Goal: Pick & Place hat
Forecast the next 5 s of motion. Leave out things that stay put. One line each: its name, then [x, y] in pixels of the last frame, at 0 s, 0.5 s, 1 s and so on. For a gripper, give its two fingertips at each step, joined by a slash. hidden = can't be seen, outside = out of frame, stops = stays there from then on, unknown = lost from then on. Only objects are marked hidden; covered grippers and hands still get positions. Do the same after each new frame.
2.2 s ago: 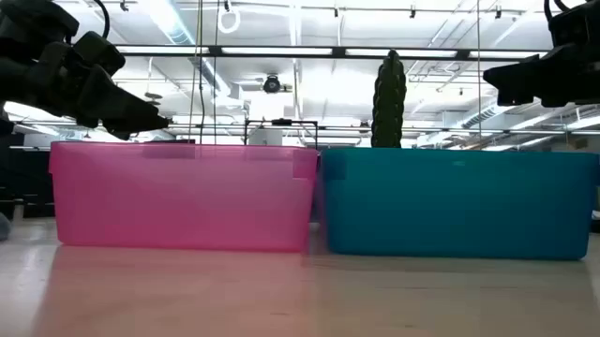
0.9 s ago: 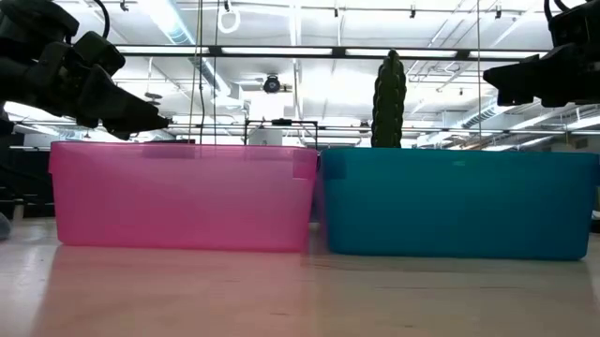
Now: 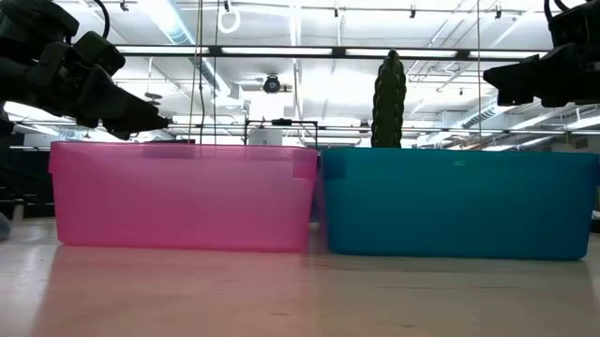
robot's right gripper: [486, 76]/[482, 77] [486, 76]/[482, 77] [486, 76]/[482, 77] [486, 76]/[482, 77] [486, 76]/[482, 77] [486, 76]/[482, 77] [486, 76]/[482, 77] [486, 76]/[482, 77] [486, 75]/[482, 76] [486, 76]/[483, 76] outside

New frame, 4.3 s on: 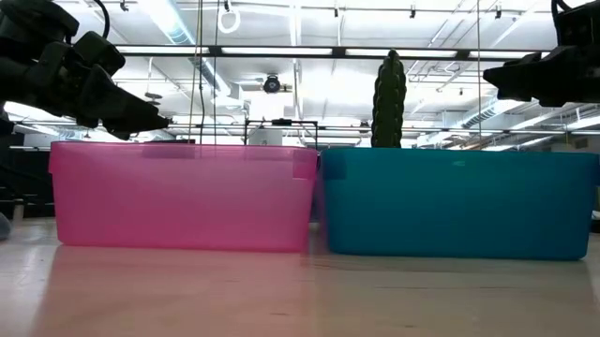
robot's right gripper: [486, 76]/[482, 76] [494, 21]/[491, 22] outside outside outside outside outside outside outside outside outside

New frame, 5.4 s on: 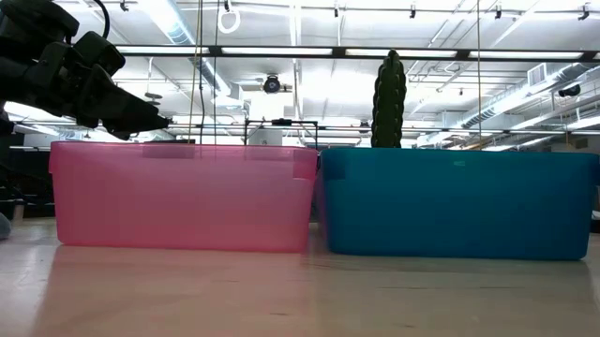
robot's right gripper: outside outside outside outside outside outside outside [417, 144]/[417, 144] [426, 226]/[425, 226] [426, 131]/[409, 149] [443, 12]/[425, 39]

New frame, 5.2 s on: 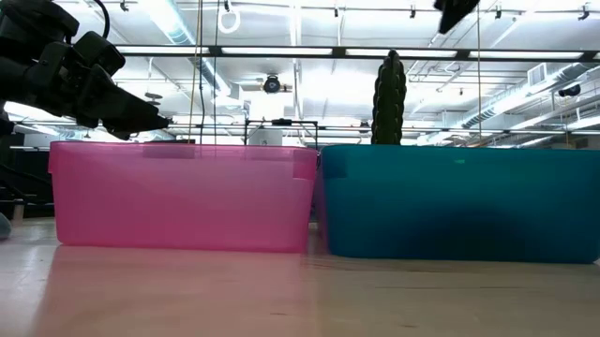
dark brimmed hat: hidden hidden hidden hidden hidden hidden hidden hidden hidden [480, 81] [438, 138]
robot's right gripper: [458, 10]/[444, 33] [454, 57]/[452, 65] [452, 166]/[453, 167] [461, 205]/[462, 206] [451, 169]/[451, 170] [467, 181]/[467, 186] [464, 203]/[465, 208] [481, 196]/[481, 196] [488, 133]/[488, 133] [458, 63]/[458, 63] [408, 102]/[408, 102]

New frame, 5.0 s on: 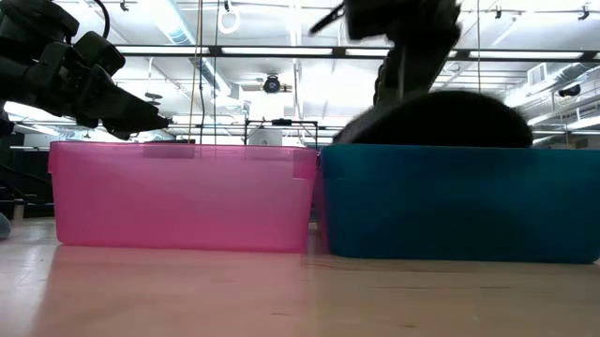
teal plastic bin: [463, 203] [462, 203] [451, 203] stops
pink plastic bin: [183, 197] [183, 197] [165, 196] stops
robot's right gripper: [405, 110]/[405, 110] [392, 193]/[392, 194] [384, 176]/[380, 181] [371, 70]/[366, 89] outside outside outside outside outside [490, 70]/[475, 77] [481, 82]/[468, 88]

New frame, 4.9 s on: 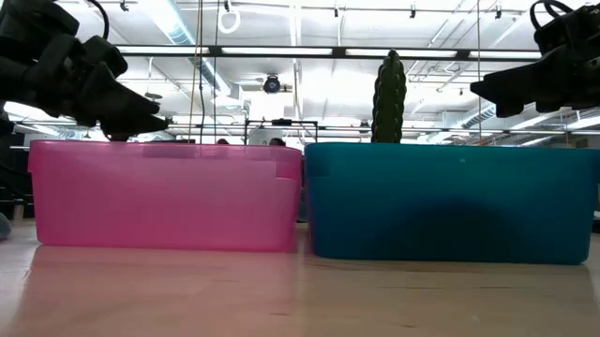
dark brimmed hat: hidden hidden hidden hidden hidden hidden hidden [174, 159] [178, 114] [208, 40] [221, 42]
robot's left gripper: [167, 126]/[159, 111] [178, 69]/[173, 48] [175, 69]/[181, 65] [173, 128]/[175, 127] [186, 147]/[186, 149] [183, 164]/[184, 164] [172, 198]/[174, 199] [163, 176]/[163, 176] [178, 95]/[178, 95] outside outside

